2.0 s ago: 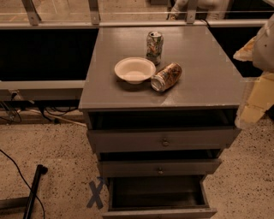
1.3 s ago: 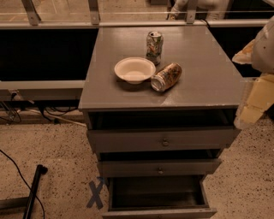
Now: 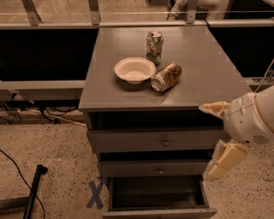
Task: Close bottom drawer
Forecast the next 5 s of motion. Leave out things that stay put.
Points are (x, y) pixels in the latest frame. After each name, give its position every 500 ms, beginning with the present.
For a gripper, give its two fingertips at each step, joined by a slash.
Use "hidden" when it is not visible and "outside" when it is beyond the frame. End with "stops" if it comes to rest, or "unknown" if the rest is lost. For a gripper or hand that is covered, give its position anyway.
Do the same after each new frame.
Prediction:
robot gripper: (199, 107)/(205, 179) (201, 115)/(205, 185) (207, 127)/(210, 194) (200, 133)/(197, 197) (192, 139)/(185, 200) (181, 149)/(173, 205) (170, 159)/(162, 210) (171, 165)/(163, 216) (170, 168)/(163, 217) (168, 203)/(165, 217) outside

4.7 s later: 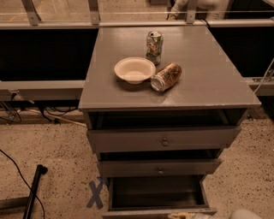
robot gripper: (169, 216)/(167, 217) outside outside (173, 197)/(174, 200) (176, 193)/(176, 196) (179, 189)/(179, 192) outside outside outside (168, 215)/(168, 217) (168, 215)/(168, 217)

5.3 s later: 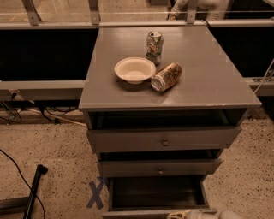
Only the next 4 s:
grey drawer with small knob: (158, 199) (158, 199) (158, 199) (158, 199) (158, 195) (158, 191) (158, 190) (157, 186) (156, 180)
robot gripper: (167, 216)/(167, 217) (169, 217)/(169, 217) (169, 217)/(169, 217) (169, 217)/(169, 217) (169, 212)/(169, 214) (167, 206)/(167, 208) (166, 206)/(166, 208) (166, 200)/(166, 203) (167, 192)/(167, 194)

